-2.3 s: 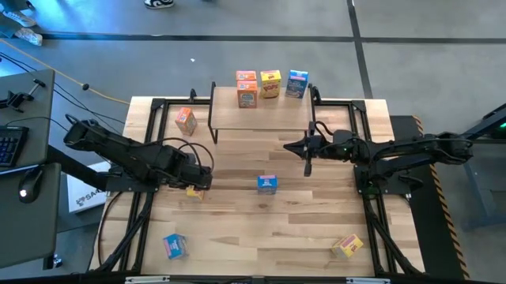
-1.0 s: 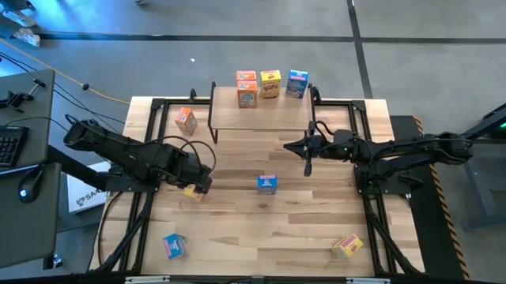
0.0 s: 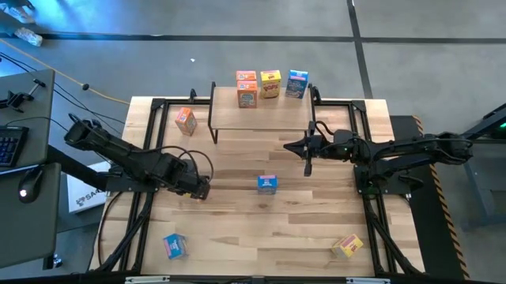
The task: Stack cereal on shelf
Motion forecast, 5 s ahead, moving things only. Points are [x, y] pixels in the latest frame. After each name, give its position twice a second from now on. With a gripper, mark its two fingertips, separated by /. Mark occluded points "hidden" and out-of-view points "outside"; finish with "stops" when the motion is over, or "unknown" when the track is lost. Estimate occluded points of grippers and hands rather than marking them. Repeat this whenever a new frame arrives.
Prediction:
yellow cereal box: [195, 188] [205, 173] [235, 155] [250, 155] [250, 157] [250, 158] [250, 159] [249, 161] stops
robot's left gripper: [187, 190]/[198, 194] [199, 175]/[207, 179] [228, 151]/[232, 158] [244, 151]/[245, 159] [245, 152]/[245, 160] [245, 154]/[247, 162] [245, 153]/[247, 164] [248, 150]/[247, 163] [236, 154]/[236, 160] [222, 151]/[223, 155] [220, 149]/[221, 154]
robot's right gripper: [283, 146]/[283, 146] [283, 146]/[283, 146] [283, 146]/[283, 146] [283, 146]/[283, 146] [283, 146]/[283, 146] [283, 147]/[283, 147] [283, 147]/[283, 147] [283, 147]/[284, 143] [268, 159]/[270, 143] [251, 168]/[251, 152] [249, 167]/[248, 152]

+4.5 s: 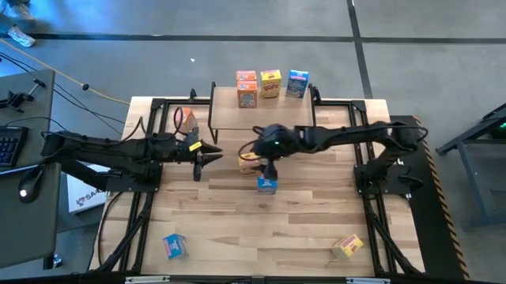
yellow cereal box: [248, 163] [248, 163] [247, 164] [247, 158] [259, 122] [268, 99] [269, 95] [269, 93] stops
robot's left gripper: [222, 151]/[223, 155] [220, 149]/[221, 154] [217, 146]/[218, 150] [216, 145]/[217, 149] [216, 144]/[217, 148] stops
robot's right gripper: [251, 168]/[251, 152] [249, 167]/[248, 152] [250, 168]/[250, 155] [249, 164]/[249, 156] [262, 128]/[261, 119] [275, 99]/[275, 91] [273, 99]/[273, 91] [273, 97]/[274, 87] [273, 94]/[274, 81] [274, 114]/[275, 103] [261, 154]/[261, 151]

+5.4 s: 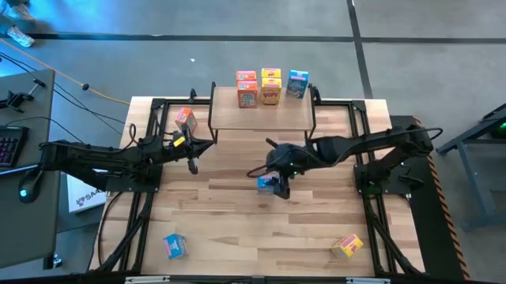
blue cereal box: [267, 185] [266, 184] [265, 183] [264, 182] [278, 142] [290, 106] [294, 97] [294, 95] stops
robot's right gripper: [265, 184]/[266, 173] [266, 191]/[268, 173] [267, 189]/[268, 174] [267, 185]/[267, 176] [277, 150]/[278, 140] [294, 104]/[296, 94] [294, 99]/[296, 90] [297, 96]/[299, 86] [295, 94]/[298, 81] [303, 97]/[307, 88] [307, 97]/[308, 96]

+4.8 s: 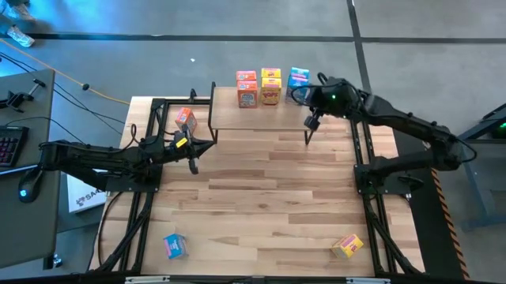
robot's left gripper: [214, 142]/[214, 142] [214, 141]/[214, 141] [214, 141]/[214, 141] [214, 142]/[214, 142] [217, 152]/[217, 152] [220, 156]/[220, 156] [219, 159]/[219, 159] stops
robot's right gripper: [305, 100]/[305, 100] [304, 94]/[304, 94] [300, 97]/[300, 97] [275, 133]/[275, 133] [277, 164]/[277, 163] [320, 216]/[318, 200] [349, 253]/[348, 235] [351, 256]/[348, 238] [354, 253]/[349, 236] [351, 253]/[346, 235] [351, 255]/[351, 238]

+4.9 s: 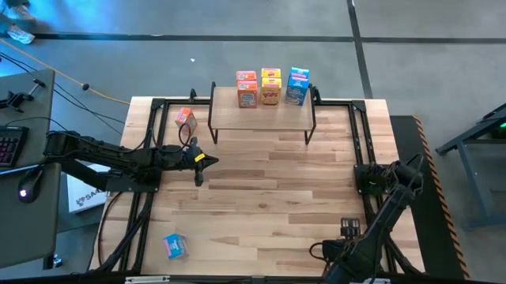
yellow cereal box: hidden hidden hidden [349, 238] [343, 232] [338, 225] [330, 222] [305, 212] [294, 207] [293, 208] [291, 211]
robot's left gripper: [219, 160]/[219, 160] [219, 160]/[219, 160] [219, 160]/[219, 161] [219, 160]/[219, 161] [219, 160]/[219, 161] [221, 166]/[221, 166] [232, 180]/[232, 180] [236, 184]/[236, 184] [246, 192]/[246, 192] [258, 201]/[258, 202] [258, 205]/[258, 205]
robot's right gripper: [351, 255]/[351, 238] [354, 259]/[353, 240] [358, 259]/[353, 237] [356, 251]/[352, 230] [352, 250]/[350, 229] [353, 239]/[354, 234] [345, 233]/[345, 233] [309, 210]/[309, 210] [308, 191]/[308, 191] [302, 195]/[302, 195] [291, 201]/[291, 201]

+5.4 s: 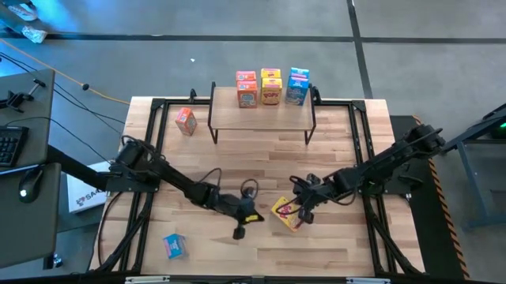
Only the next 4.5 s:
yellow cereal box: [289, 214] [288, 213] [290, 211] [292, 210] [292, 208] [286, 203] [278, 198] [277, 196] [275, 193] [273, 194]
robot's left gripper: [263, 220]/[263, 220] [271, 221]/[271, 222] [274, 206]/[274, 206] [274, 212]/[274, 213] [277, 198]/[277, 199] [279, 188]/[279, 188] [278, 184]/[278, 185] [273, 180]/[273, 180] [269, 181]/[270, 181] [265, 185]/[265, 186]
robot's right gripper: [295, 203]/[295, 203] [293, 203]/[293, 203] [297, 196]/[297, 196] [298, 196]/[298, 196] [294, 194]/[294, 194] [293, 195]/[293, 195] [290, 191]/[290, 191] [288, 181]/[288, 181] [284, 181]/[284, 181] [283, 188]/[283, 188]

